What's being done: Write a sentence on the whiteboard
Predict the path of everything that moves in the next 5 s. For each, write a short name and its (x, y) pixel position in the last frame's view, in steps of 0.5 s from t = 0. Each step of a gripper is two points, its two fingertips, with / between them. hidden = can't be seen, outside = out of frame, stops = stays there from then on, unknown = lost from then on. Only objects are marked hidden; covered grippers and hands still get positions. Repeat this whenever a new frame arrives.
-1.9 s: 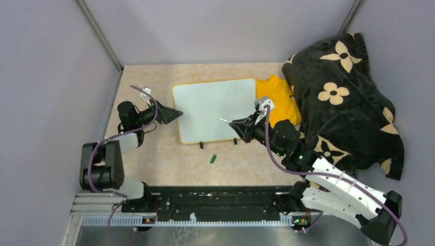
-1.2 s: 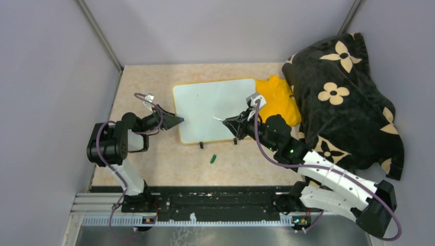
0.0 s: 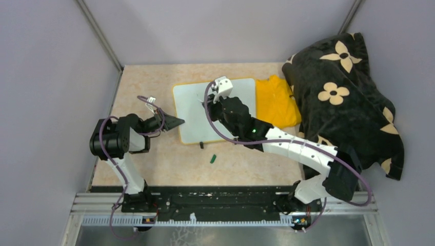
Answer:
white marker pen: (205, 105) (201, 103) (197, 103) (195, 101) (193, 100) (191, 98) (191, 101) (191, 104) (191, 107) (189, 107) (194, 107)
robot's right gripper: (204, 103)/(205, 102) (200, 102)/(202, 102) (199, 102)/(201, 102) (198, 98)/(199, 98) (196, 99)/(198, 98) (194, 98)/(196, 97) (193, 103)/(195, 102) (198, 105)/(199, 104) (196, 109)/(197, 108) (191, 111)/(193, 110) (203, 110)/(205, 110)

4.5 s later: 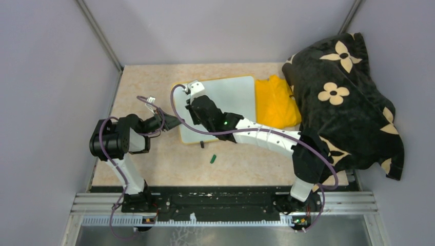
white marker pen: (189, 107) (194, 107) (199, 108) (202, 108) (200, 107) (198, 106) (198, 103) stops
robot's right gripper: (191, 111)/(193, 110) (204, 110)/(206, 109) (210, 102)/(212, 101) (201, 104)/(202, 103) (200, 104)/(201, 103) (201, 105)/(203, 104) (200, 102)/(202, 101) (200, 102)/(202, 102) (201, 106)/(203, 105) (202, 107)/(203, 106) (202, 102)/(203, 101)

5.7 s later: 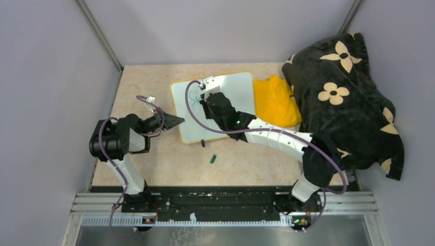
white marker pen: (203, 103) (203, 101) (204, 99) (206, 99) (209, 102) stops
robot's right gripper: (205, 103)/(207, 102) (206, 104)/(208, 104) (206, 99)/(208, 99) (209, 101)/(210, 100) (211, 104)/(213, 103) (212, 100)/(213, 100) (212, 99)/(214, 99) (212, 98)/(213, 97) (212, 97)/(214, 97) (212, 99)/(214, 99) (212, 102)/(214, 102)

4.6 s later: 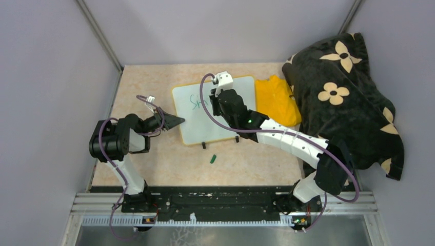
white marker pen: (212, 101) (212, 103) (213, 102) (214, 102) (216, 103) (219, 103) (219, 98) (219, 94) (221, 95) (224, 98) (226, 99)
robot's right gripper: (212, 99)/(214, 99) (212, 102)/(214, 102) (214, 102)/(215, 101) (215, 101)/(217, 100) (216, 106)/(218, 105) (219, 101)/(220, 101) (218, 92)/(220, 92) (218, 92)/(220, 92) (218, 94)/(220, 94) (222, 103)/(224, 102) (224, 99)/(226, 99)

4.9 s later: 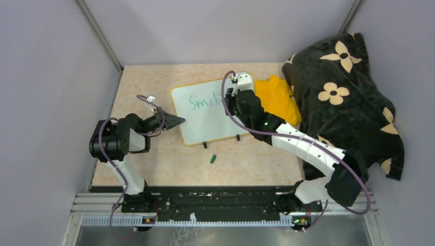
white marker pen: (226, 99) (225, 100) (225, 101) (225, 103) (225, 106) (225, 106) (226, 106) (226, 108) (226, 106) (227, 103) (228, 102)

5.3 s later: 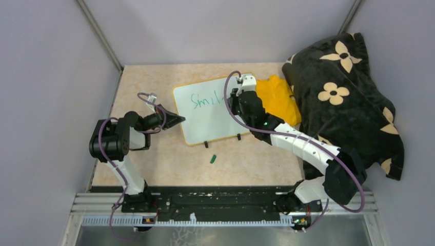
white marker pen: (230, 101) (227, 99) (229, 101) (231, 102) (235, 105) (237, 105) (236, 106) (235, 107) (225, 116) (213, 126) (205, 132)
robot's right gripper: (229, 99)/(231, 99) (227, 98)/(228, 98) (226, 99)/(228, 99) (229, 103)/(231, 103) (234, 104)/(236, 104) (236, 104)/(238, 103) (236, 105)/(238, 105) (236, 106)/(237, 105) (236, 103)/(238, 103) (213, 125)/(215, 124) (202, 129)/(204, 128)

